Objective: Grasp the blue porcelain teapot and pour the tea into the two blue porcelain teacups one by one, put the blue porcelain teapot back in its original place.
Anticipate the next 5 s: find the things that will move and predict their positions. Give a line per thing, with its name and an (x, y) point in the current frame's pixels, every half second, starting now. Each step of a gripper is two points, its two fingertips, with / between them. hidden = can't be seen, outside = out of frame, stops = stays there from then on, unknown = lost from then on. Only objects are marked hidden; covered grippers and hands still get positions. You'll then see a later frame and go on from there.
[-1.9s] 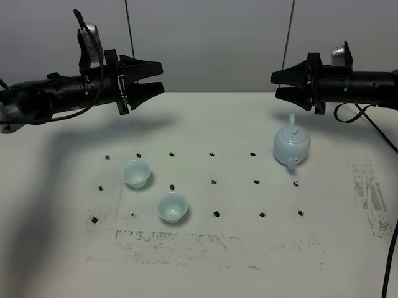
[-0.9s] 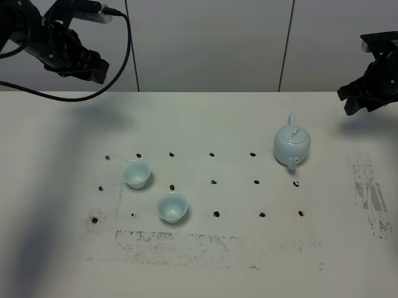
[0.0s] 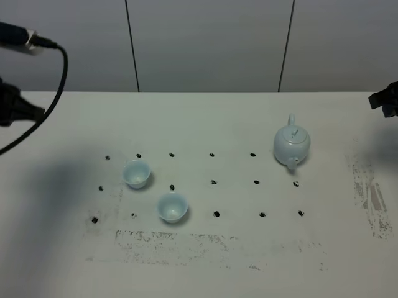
right gripper: (371, 102)/(385, 113) (368, 96)/(383, 103) (365, 91)/(382, 93) (362, 88)/(380, 88) (356, 99)/(375, 99) (354, 103)/(373, 103) (314, 106)/(330, 103) (271, 100)/(287, 100) (254, 104)/(271, 105) (268, 113)/(285, 115) (284, 117)/(302, 119)

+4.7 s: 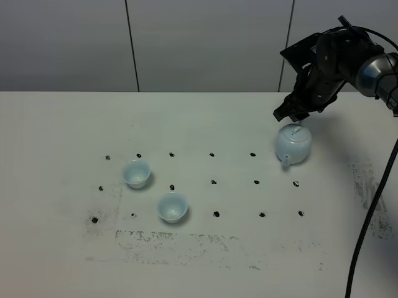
blue porcelain teapot: (294, 143) (298, 142) (300, 142) (301, 142) (301, 142) (303, 146) stops
right gripper: (276, 115)/(294, 118) (289, 118)/(308, 121) (300, 115)/(319, 117) (309, 107)/(327, 108) (307, 113)/(326, 114) (311, 137)/(328, 141) (314, 142)/(331, 150) (317, 143)/(335, 153) (300, 155)/(316, 158) (305, 164)/(323, 166) (306, 162)/(323, 165)

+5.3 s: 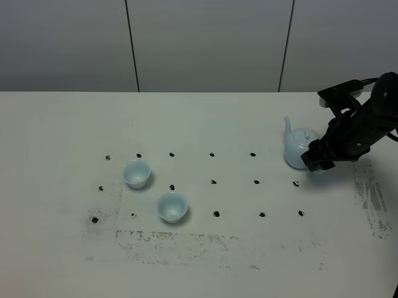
blue porcelain teapot: (303, 148) (304, 147) (307, 140) (303, 134) (303, 128) (290, 114) (215, 93) (183, 124) (166, 146) (168, 154) (171, 154)
right gripper: (306, 161)/(323, 164) (308, 162)/(320, 163) (313, 156)/(320, 155) (310, 147)/(316, 146) (308, 139)/(313, 138) (298, 122)/(303, 121) (229, 102)/(233, 99) (202, 129)/(204, 125) (186, 147)/(187, 142) (186, 153)/(188, 148) (187, 150)/(188, 145)

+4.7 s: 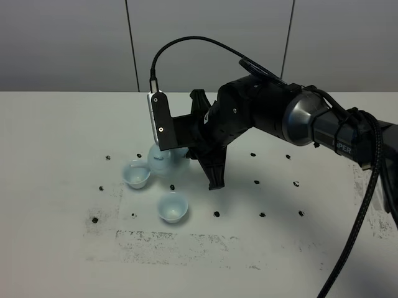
blue porcelain teapot: (169, 156) (172, 152) (174, 148) (175, 144) (175, 142) (174, 141) (173, 142) (172, 143) (164, 146) (139, 158) (113, 170)
right gripper: (187, 155)/(188, 150) (187, 148)/(188, 143) (188, 141)/(188, 136) (188, 135)/(187, 130) (188, 132)/(187, 128) (187, 131)/(186, 127) (186, 132)/(185, 128) (186, 135)/(185, 130) (182, 143)/(183, 138) (157, 157)/(159, 152) (132, 172)/(135, 167)

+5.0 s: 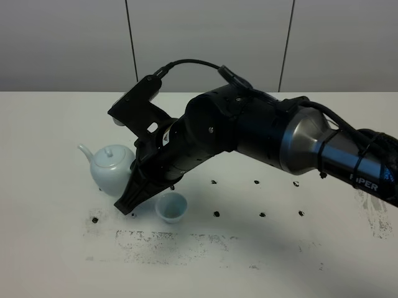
blue porcelain teapot: (113, 170) (103, 180) (99, 189) (104, 199) (122, 195) (163, 182) (204, 168) (223, 169) (213, 182) (213, 179) (211, 178)
right gripper: (132, 172)/(135, 167) (120, 187)/(123, 182) (114, 201)/(118, 196) (119, 210)/(122, 205) (138, 205)/(140, 200) (181, 187)/(184, 182) (225, 170)/(227, 165) (245, 168)/(247, 162) (234, 176)/(235, 171) (232, 171)/(232, 166) (228, 166)/(226, 162)

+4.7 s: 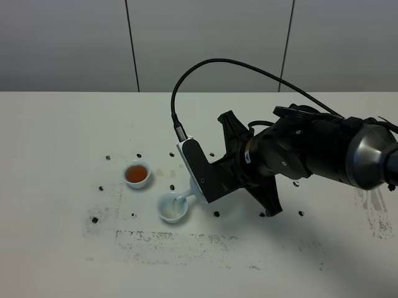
blue porcelain teapot: (210, 181) (211, 176) (211, 172) (211, 170) (211, 167) (211, 165) (210, 163) (206, 169) (195, 157) (197, 156) (219, 187)
right gripper: (229, 171)/(228, 166) (227, 164)/(225, 159) (226, 158)/(223, 153) (224, 155)/(222, 151) (223, 152)/(220, 148) (222, 150)/(219, 146) (221, 148)/(218, 145) (219, 156)/(216, 151) (215, 154)/(215, 149) (219, 166)/(223, 161) (235, 208)/(241, 201)

